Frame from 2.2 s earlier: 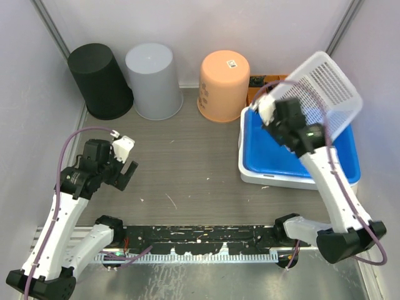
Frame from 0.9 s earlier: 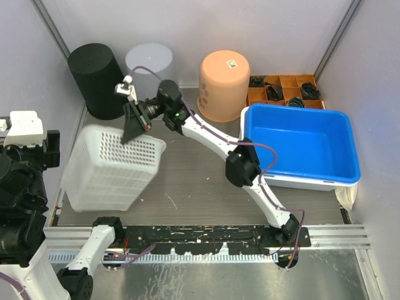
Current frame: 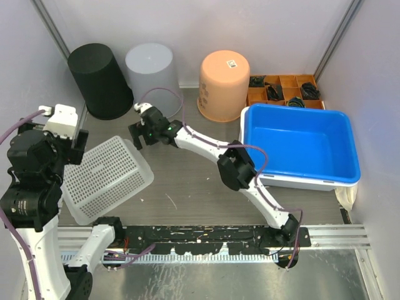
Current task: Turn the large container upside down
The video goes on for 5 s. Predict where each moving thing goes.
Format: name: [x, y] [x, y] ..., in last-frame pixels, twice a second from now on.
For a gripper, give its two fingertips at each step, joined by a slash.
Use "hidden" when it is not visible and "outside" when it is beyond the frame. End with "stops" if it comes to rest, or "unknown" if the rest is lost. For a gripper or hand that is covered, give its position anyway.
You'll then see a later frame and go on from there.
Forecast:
white perforated basket: [106, 178] [106, 178] [102, 176] [95, 170] [89, 166] [85, 164] stops
blue plastic tub: [300, 144] [300, 144] [300, 144] [300, 144] [300, 143] [300, 142] [303, 141] [303, 140] [308, 143] [312, 146] [312, 146]
large white tub: [298, 149] [298, 149] [298, 149] [298, 149] [298, 148] [298, 148] [298, 146] [298, 144] [304, 148] [309, 151] [309, 151]
left gripper: [84, 131]/[53, 126] [148, 164]/[132, 149] [159, 183]/[152, 165] [160, 179]/[156, 162] [151, 158]/[142, 143] [141, 142]/[128, 130] [135, 146]/[119, 135] [133, 149]/[117, 137] [132, 148]/[115, 137] [132, 149]/[115, 139] [133, 154]/[116, 143]
right gripper: [138, 149]/[130, 127] [209, 139]/[188, 122] [244, 161]/[226, 140] [261, 174]/[243, 151] [260, 175]/[244, 152] [259, 174]/[243, 151] [257, 168]/[243, 146] [256, 165]/[242, 147] [267, 177]/[250, 161] [269, 176]/[253, 158] [256, 151]/[243, 125]

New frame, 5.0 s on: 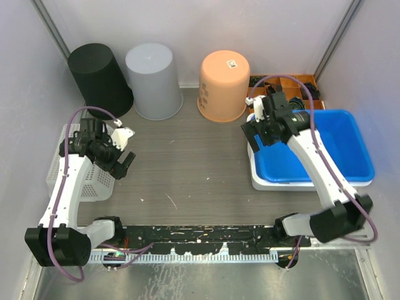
blue plastic tub: [312, 146] [312, 146] [312, 146] [309, 141] [308, 131] [308, 139] [310, 145] [311, 146] [311, 146] [312, 146] [308, 139]
large white tub: [309, 151] [309, 151] [309, 151] [307, 151] [301, 148] [303, 149] [303, 150] [304, 151] [304, 151] [305, 151] [301, 151]
left gripper: [133, 154]/[116, 143] [133, 159]/[116, 149] [133, 163]/[116, 153] [132, 158]/[116, 148] [131, 151]/[113, 141] [129, 146]/[111, 137] [129, 150]/[111, 141] [130, 157]/[112, 148] [131, 160]/[113, 151] [131, 161]/[113, 151] [128, 156]/[110, 147]
right gripper: [256, 151]/[243, 126] [255, 152]/[243, 128] [255, 150]/[245, 128] [264, 129]/[256, 105] [280, 117]/[282, 112] [270, 130]/[270, 123] [261, 147]/[259, 135] [257, 157]/[254, 141] [259, 163]/[249, 139] [262, 164]/[254, 146] [271, 148]/[269, 139]

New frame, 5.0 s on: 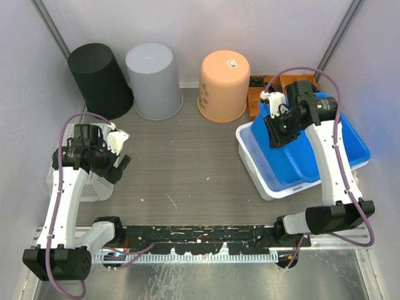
blue plastic tub: [308, 139] [303, 108] [266, 104] [222, 129] [177, 154] [175, 147] [168, 173] [163, 181] stops
large white tub: [301, 151] [296, 148] [296, 148] [296, 148] [296, 148] [296, 148] [298, 144] stops
left gripper: [128, 156]/[110, 147] [118, 140]/[111, 137] [108, 133]/[101, 130] [87, 133]/[79, 131] [66, 134]/[57, 132] [72, 129]/[64, 126] [82, 125]/[74, 122] [101, 133]/[92, 127] [156, 168]/[147, 149] [174, 219]/[173, 198] [161, 240]/[167, 222]
right gripper: [271, 148]/[269, 139] [284, 119]/[286, 115] [260, 117]/[263, 114] [219, 129]/[222, 125] [178, 141]/[180, 136] [185, 120]/[187, 116] [190, 133]/[193, 134] [193, 139]/[197, 137] [222, 150]/[204, 135] [256, 167]/[236, 146] [264, 183]/[246, 160]

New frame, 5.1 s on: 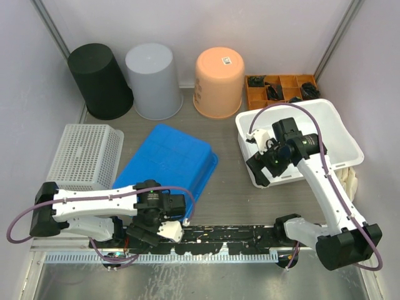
blue plastic tub: [164, 180] [179, 158] [188, 153] stops
large white tub: [298, 142] [296, 146] [299, 141] [273, 130] [263, 123] [248, 125] [276, 118] [305, 111] [303, 118] [296, 125] [296, 131]
left gripper: [159, 242]/[166, 225] [178, 227]/[182, 214] [192, 199]/[189, 182] [161, 138]/[149, 124] [151, 138]/[136, 126] [148, 126]/[132, 115] [158, 124]/[144, 112] [169, 123]/[156, 109] [181, 128]/[169, 113] [190, 134]/[179, 118] [191, 137]/[180, 121]
right gripper: [265, 186]/[248, 162] [271, 200]/[253, 180] [259, 176]/[254, 164] [239, 160]/[242, 156] [246, 130]/[249, 126] [241, 122]/[245, 118] [291, 116]/[295, 113] [342, 110]/[345, 108] [334, 131]/[338, 129] [316, 147]/[323, 145] [295, 161]/[317, 155]

